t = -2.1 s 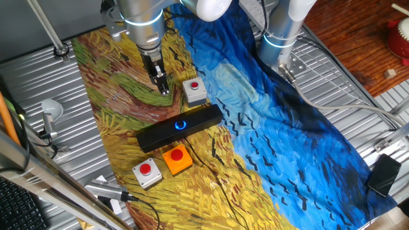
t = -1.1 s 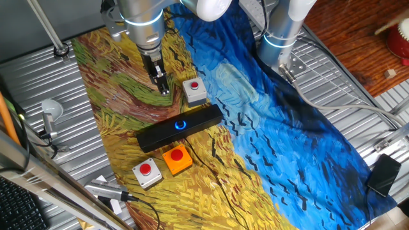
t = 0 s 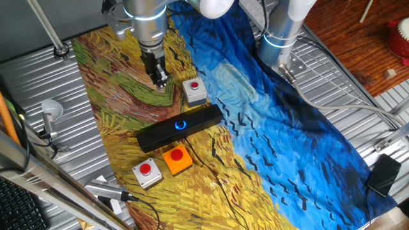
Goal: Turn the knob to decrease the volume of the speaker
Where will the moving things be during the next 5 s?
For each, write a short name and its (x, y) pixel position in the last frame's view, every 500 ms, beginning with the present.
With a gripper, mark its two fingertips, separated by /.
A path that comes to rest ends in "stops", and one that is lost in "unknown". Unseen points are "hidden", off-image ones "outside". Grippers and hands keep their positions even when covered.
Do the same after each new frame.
gripper: (161, 89)/(155, 82) (158, 85)/(158, 85) (158, 85)/(158, 85) (157, 86)/(157, 86) (150, 90)/(150, 90) (149, 91)/(149, 91) (149, 91)/(149, 91) (156, 103)/(156, 103) (168, 118)/(164, 115) (169, 118)/(164, 115) (172, 119)/(164, 115)

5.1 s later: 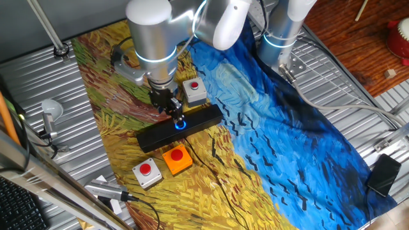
gripper: (174, 120)/(163, 114) (180, 123)/(168, 114) (181, 127)/(171, 118) (180, 125)/(172, 117) (181, 127)/(172, 115) (183, 130)/(176, 118) (184, 128)/(179, 120) stops

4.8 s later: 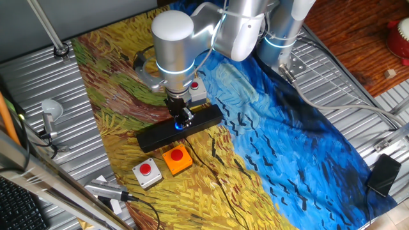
gripper: (183, 126)/(179, 122) (184, 125)/(178, 123) (184, 125)/(178, 124) (184, 124)/(178, 125) (184, 123)/(178, 125) (188, 122)/(174, 126) (188, 124)/(172, 124) (184, 128)/(170, 121) (180, 129)/(171, 120) (181, 128)/(175, 121) (182, 128)/(177, 121)

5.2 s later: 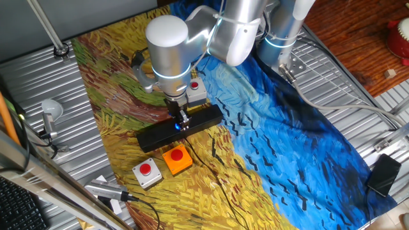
gripper: (182, 129)/(177, 121) (181, 127)/(178, 122) (183, 127)/(178, 123) (184, 126)/(178, 123) (185, 124)/(179, 124) (185, 123)/(179, 125) (185, 123)/(179, 126) (189, 121)/(175, 128) (191, 123)/(172, 126) (184, 126)/(168, 123) (172, 123)/(164, 120)

